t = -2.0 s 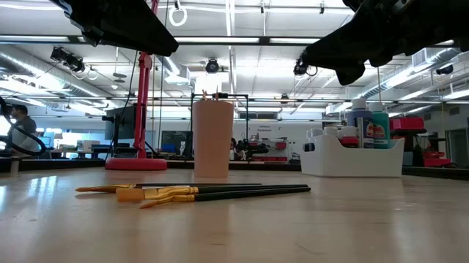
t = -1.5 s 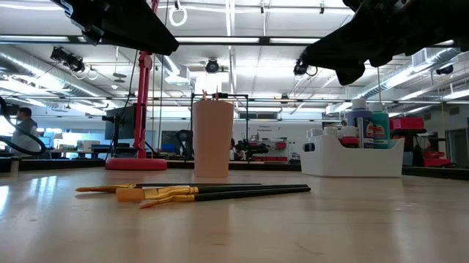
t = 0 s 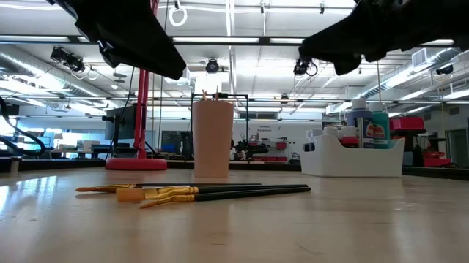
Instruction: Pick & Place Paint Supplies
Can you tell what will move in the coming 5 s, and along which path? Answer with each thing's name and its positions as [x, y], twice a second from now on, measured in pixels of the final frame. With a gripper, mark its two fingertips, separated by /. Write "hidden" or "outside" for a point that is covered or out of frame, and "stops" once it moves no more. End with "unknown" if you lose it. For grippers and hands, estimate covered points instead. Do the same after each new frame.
round paintbrush with gold ferrule: [169, 187] [169, 187] [169, 187] [169, 187] [169, 187] [169, 187] [177, 184] [238, 100] [243, 64] [214, 65] [202, 86]
robot's left gripper: [182, 75]/[185, 68] [182, 75]/[185, 68] [183, 70]/[185, 58] [146, 99]/[143, 91] [91, 169]/[82, 170] [85, 188]/[76, 192] [98, 190]/[97, 191] [164, 107]/[164, 107] [211, 21]/[211, 21] [185, 30]/[185, 30] [179, 54]/[178, 54]
robot's right gripper: [303, 47]/[299, 53] [296, 4]/[291, 14] outside [336, 12]/[315, 42] [333, 7]/[312, 38] [334, 4]/[312, 35] [334, 4]/[312, 35] [334, 4]/[313, 35] [334, 4]/[313, 35] [334, 9]/[312, 38] [326, 17]/[307, 41]

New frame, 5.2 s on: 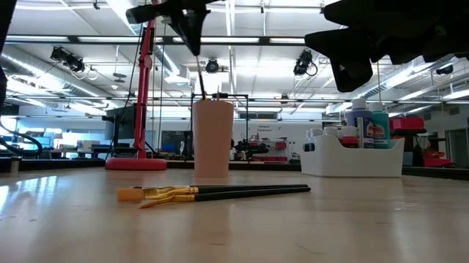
round paintbrush with gold ferrule: [204, 96] [205, 109] [207, 122] [207, 127] stops
paintbrush with silver ferrule: [214, 187] [214, 187] [214, 187] [214, 187] [215, 186] [216, 185] [215, 184] [213, 183] [212, 183] [212, 181] [217, 161]
wide flat paintbrush: [213, 191] [213, 191] [213, 191] [213, 190] [215, 190] [216, 189] [217, 188] [217, 188] [217, 188] [220, 189] [232, 189]
slim paintbrush with bent gold ferrule: [225, 196] [225, 196] [225, 196] [225, 196] [225, 196] [225, 196] [225, 196] [225, 196] [225, 196] [227, 196] [239, 196]
robot's left gripper: [197, 55]/[195, 55] [214, 60]/[211, 62] [221, 36]/[220, 37] [184, 57]/[184, 58] [168, 114]/[168, 111] [158, 132]/[158, 130] [161, 136]/[162, 134] [146, 178]/[143, 184] [142, 182]/[139, 187] [144, 181]/[144, 181] [154, 143]/[154, 143]
robot's right gripper: [326, 16]/[307, 41] [326, 16]/[307, 41] [327, 13]/[308, 40] [290, 17]/[277, 38] [267, 161]/[261, 162] [257, 183]/[253, 183] [257, 194]/[256, 194] [255, 194]/[255, 194] [253, 191]/[253, 191] [250, 186]/[249, 185] [257, 132]/[251, 134]

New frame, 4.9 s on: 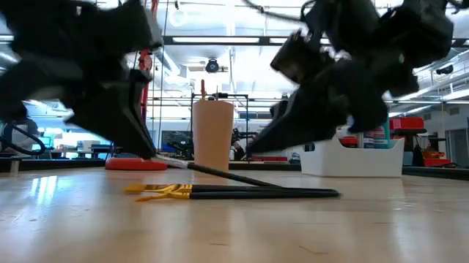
paintbrush with silver ferrule: [217, 172] [218, 117] [218, 61] [207, 99] [209, 126] [210, 131] stops
wide flat paintbrush: [230, 189] [239, 190] [247, 190] [248, 190] [248, 190] [248, 190] [208, 193] [209, 191] [208, 191] [204, 190] [199, 190]
slim paintbrush with bent gold ferrule: [237, 196] [245, 196] [252, 197] [252, 197] [252, 197] [252, 197] [223, 197] [230, 197] [234, 198] stops
robot's left gripper: [153, 156]/[153, 156] [182, 41]/[182, 41] [202, 19]/[202, 19] [197, 56]/[197, 56] [219, 75]/[216, 77] [227, 71]/[226, 73] [230, 69]/[228, 71] [231, 64]/[230, 66] [216, 30]/[215, 31] [182, 72]/[181, 69] [159, 132]/[158, 130]
robot's right gripper: [253, 152]/[249, 152] [288, 93]/[279, 99] [309, 138]/[304, 139] [307, 136]/[301, 137] [273, 85]/[268, 96] [271, 137]/[264, 143] [236, 196]/[237, 191] [239, 203]/[238, 200] [235, 199]/[235, 199] [231, 200]/[230, 198] [221, 214]/[222, 211]

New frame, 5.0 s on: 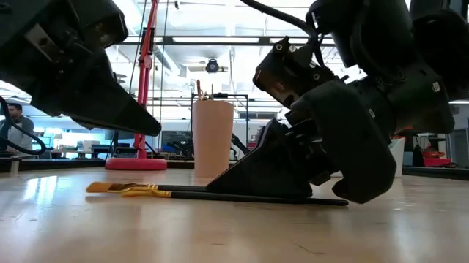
wide flat paintbrush: [199, 190] [199, 188] [198, 187] [201, 182] [206, 175] [229, 135] [227, 51] [211, 62] [213, 85] [218, 96] [220, 101]
robot's left gripper: [159, 132]/[158, 130] [157, 144]/[154, 141] [136, 181]/[125, 181] [124, 190]/[114, 190] [117, 194]/[116, 194] [148, 141]/[148, 141] [181, 18]/[180, 19] [186, 26]/[185, 27] [184, 48]/[183, 48] [203, 56]/[200, 57] [215, 53]/[211, 56]
robot's right gripper: [221, 214]/[222, 211] [218, 212]/[218, 211] [216, 189]/[216, 188] [214, 179]/[215, 178] [216, 176]/[216, 175] [238, 71]/[235, 75] [306, 30]/[304, 37] [315, 48]/[310, 55] stops

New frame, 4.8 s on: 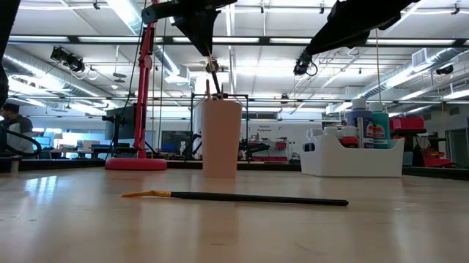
wide flat paintbrush: [220, 94] [221, 112] [223, 129] stops
slim paintbrush with bent gold ferrule: [234, 198] [234, 198] [234, 198] [233, 199] [230, 199] [233, 192] [241, 173] [248, 154] [252, 136] [253, 119] [254, 105]
robot's left gripper: [209, 54]/[205, 56] [230, 49]/[227, 51] [228, 33]/[228, 32] [178, 27]/[179, 30] [191, 104]/[190, 105] [187, 113]/[184, 105] [183, 121]/[180, 113] [183, 120]/[180, 113] [183, 118]/[177, 113] [187, 120]/[178, 113] [186, 118]/[183, 116]
robot's right gripper: [313, 47]/[308, 53] [301, 31]/[298, 41] [273, 60]/[268, 73] [257, 139]/[255, 142] [253, 215]/[255, 208] [251, 214]/[252, 213] [243, 183]/[243, 183] [255, 143]/[255, 142] [269, 106]/[269, 106] [268, 103]/[268, 103] [266, 99]/[266, 99]

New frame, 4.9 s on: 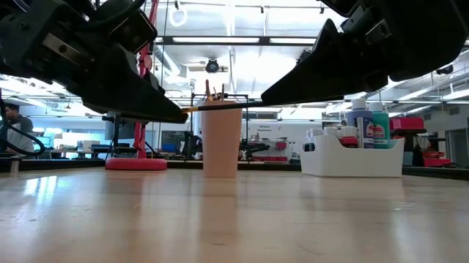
round paintbrush with gold ferrule: [214, 127] [214, 127] [214, 127] [214, 127] [214, 127] [217, 127] [226, 128] [231, 128] [236, 129] [241, 129] [241, 129]
paintbrush with silver ferrule: [219, 131] [219, 131] [219, 131] [219, 131] [219, 131] [222, 131] [230, 131] [236, 131] [242, 131] [248, 131] [248, 131]
wide flat paintbrush: [223, 132] [223, 132] [223, 132] [223, 132] [223, 132] [225, 132] [232, 133] [235, 133] [239, 134] [243, 134] [243, 134]
slim paintbrush with bent gold ferrule: [254, 105] [254, 105] [248, 74] [213, 12] [215, 52] [220, 91] [231, 129] [235, 130] [240, 131] [244, 132] [244, 132]
tall pink cup: [221, 139] [221, 139] [221, 139] [221, 139] [221, 139] [224, 139] [231, 140] [236, 140] [241, 140] [246, 140] [246, 140]
robot's left gripper: [186, 119]/[180, 115] [186, 117]/[186, 117] [185, 85]/[184, 85] outside [193, 23]/[193, 23] [189, 47]/[188, 48] [214, 76]/[211, 77] [226, 69]/[222, 73] [227, 68]/[225, 71] [210, 70]/[213, 69] [195, 38]/[197, 37]
robot's right gripper: [266, 99]/[266, 99] [266, 99]/[266, 100] [291, 140]/[290, 135] [296, 154]/[297, 146] [291, 148]/[292, 142] [270, 144]/[274, 139] [261, 141]/[266, 139] [256, 131]/[265, 128] [253, 129]/[263, 128] [248, 123]/[259, 123] [253, 62]/[258, 71]

